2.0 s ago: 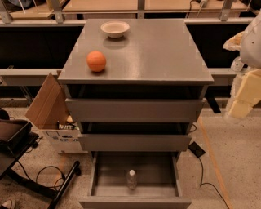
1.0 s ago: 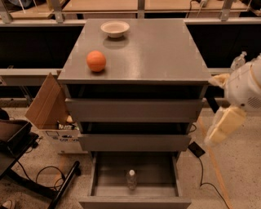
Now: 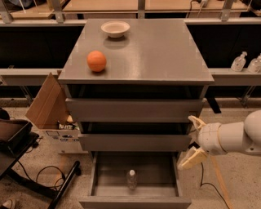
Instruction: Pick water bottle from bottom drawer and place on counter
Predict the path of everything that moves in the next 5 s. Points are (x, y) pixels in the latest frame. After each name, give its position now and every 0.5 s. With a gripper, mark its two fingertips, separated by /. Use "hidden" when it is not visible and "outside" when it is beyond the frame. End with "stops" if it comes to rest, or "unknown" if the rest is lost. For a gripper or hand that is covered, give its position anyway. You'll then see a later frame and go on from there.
robot gripper: (179, 167)/(189, 117) (176, 169)/(187, 120) (172, 171)/(185, 123) (160, 186)/(173, 143) (148, 196)/(160, 156) (146, 197)/(158, 158) (144, 198)/(155, 160) (139, 194)/(149, 159) (135, 194)/(144, 161) (131, 192)/(139, 165) (125, 184)/(132, 169)

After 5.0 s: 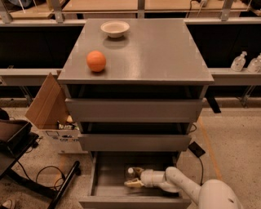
clear plastic water bottle: (131, 178) (132, 170) (137, 162) (140, 153) (136, 140) (134, 120) (137, 87) (142, 68) (144, 59) (142, 38) (140, 17)
robot gripper: (125, 184)/(132, 169) (127, 173)/(134, 162) (132, 164)/(140, 154) (133, 154)/(143, 144) (127, 141)/(140, 131) (124, 120)/(139, 112) (127, 86)/(142, 80) (131, 68)/(147, 63) (132, 60)/(148, 55) (130, 38)/(147, 34) (129, 15)/(145, 14)

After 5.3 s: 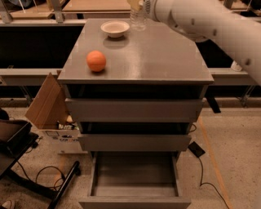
clear plastic water bottle: (139, 3) (135, 5) (152, 8) (157, 10) (161, 13) (160, 19) (160, 24) (160, 25) stops
robot gripper: (128, 0)/(144, 0) (124, 3)/(141, 1) (141, 8)/(158, 6) (147, 10)/(163, 9) (152, 13)/(168, 12) (152, 19)/(168, 18) (152, 24)/(168, 23) (151, 26)/(167, 24) (151, 27)/(167, 26) (146, 28)/(172, 26) (140, 28)/(176, 26)

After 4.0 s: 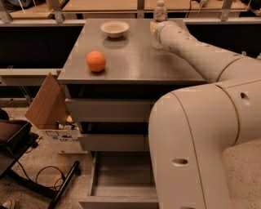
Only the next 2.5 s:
robot gripper: (151, 27)/(167, 26) (146, 28)/(172, 26) (140, 28)/(176, 26) (139, 27)/(182, 22) (148, 22)/(196, 10) (160, 19)/(211, 5)

